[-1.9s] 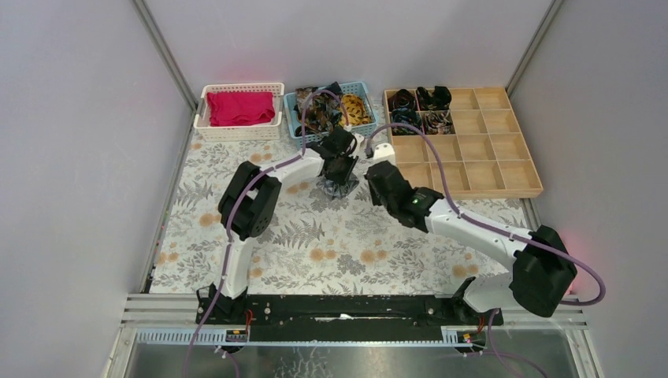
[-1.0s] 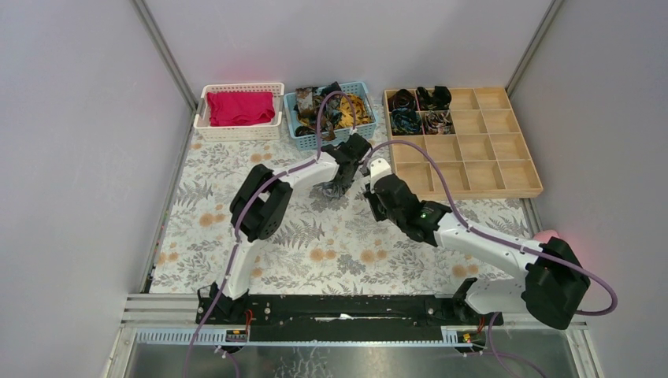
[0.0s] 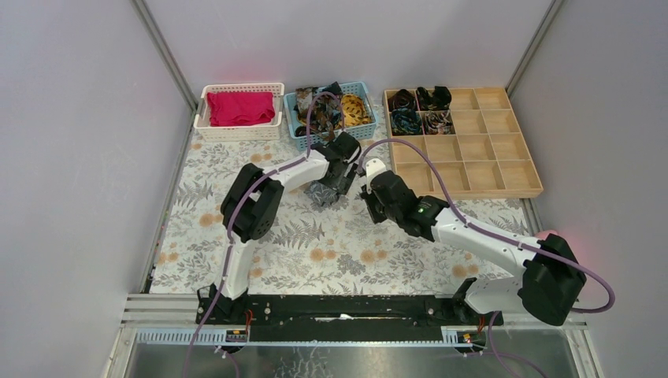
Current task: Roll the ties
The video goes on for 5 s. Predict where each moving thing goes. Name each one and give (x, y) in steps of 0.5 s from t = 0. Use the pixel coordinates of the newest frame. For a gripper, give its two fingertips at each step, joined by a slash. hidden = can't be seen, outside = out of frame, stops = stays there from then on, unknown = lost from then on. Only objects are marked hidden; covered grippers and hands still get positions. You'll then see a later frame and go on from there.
robot's left gripper: (314, 181)/(337, 191) (316, 181)/(339, 192) (323, 185)/(338, 192) (325, 188)/(337, 193) (325, 187)/(337, 193) (325, 187)/(337, 193) (325, 187)/(337, 192) (327, 185)/(338, 191) (323, 180)/(343, 187) (300, 143)/(324, 142) (290, 151)/(313, 144)
robot's right gripper: (369, 206)/(369, 206) (367, 209)/(367, 209) (331, 215)/(331, 215) (325, 214)/(326, 209) (318, 214)/(317, 200) (317, 200)/(316, 185) (324, 198)/(325, 183) (330, 189)/(330, 189) (330, 189)/(331, 189) (324, 194)/(325, 193) (314, 204)/(315, 204)

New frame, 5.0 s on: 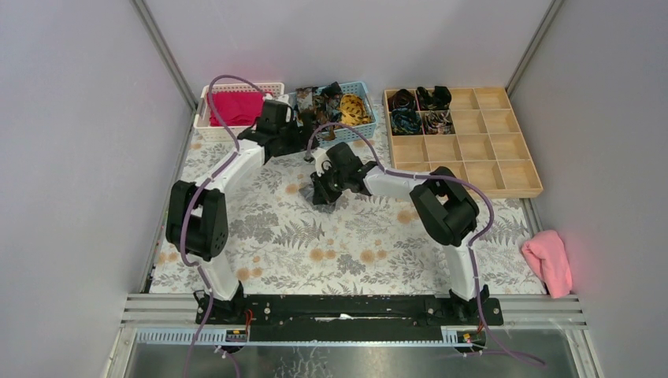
grey patterned rolled tie: (320, 195) (326, 194) (343, 189) (360, 184) (394, 175) hidden hidden hidden hidden hidden hidden
wooden compartment tray: (462, 142) (462, 142) (462, 142) (462, 142) (462, 142) (462, 142) (462, 142) (461, 144) (458, 146) (455, 150) (449, 170)
robot's left gripper: (291, 149)/(315, 143) (270, 171)/(293, 160) (305, 184)/(324, 178) (325, 178)/(341, 174) (336, 180)/(350, 176) (336, 180)/(350, 175) (336, 180)/(350, 175) (337, 179)/(350, 175) (335, 189)/(348, 185) (335, 195)/(348, 192) (337, 180)/(351, 179)
robot's right gripper: (316, 201)/(316, 201) (322, 199)/(322, 199) (330, 200)/(331, 200) (356, 189)/(356, 189) (396, 171)/(396, 171) (408, 168)/(409, 168) (409, 169)/(409, 169) (406, 174)/(406, 175) (406, 182)/(406, 182) (408, 195)/(408, 195) (388, 219)/(389, 219)

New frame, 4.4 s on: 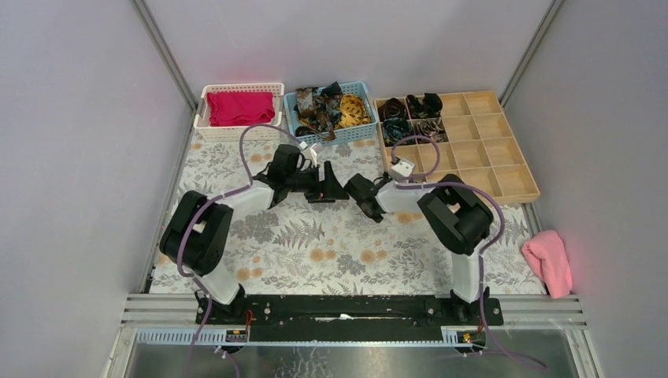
wooden compartment tray: (456, 148) (450, 167) (444, 187) (438, 203) stops
blue basket of ties: (330, 113) (324, 119) (317, 125) (312, 131) stops
robot's left gripper: (335, 197)/(349, 193) (337, 180)/(351, 179) (337, 183)/(352, 183) (338, 189)/(352, 188) stops
robot's right gripper: (408, 192)/(408, 192) (391, 217)/(391, 217) (380, 238)/(397, 243) (378, 258)/(404, 263) (375, 263)/(403, 267) (391, 262)/(391, 262) (398, 262)/(398, 262) (394, 257)/(394, 257) (393, 258)/(393, 258) (380, 258)/(401, 258) (377, 242)/(409, 242)

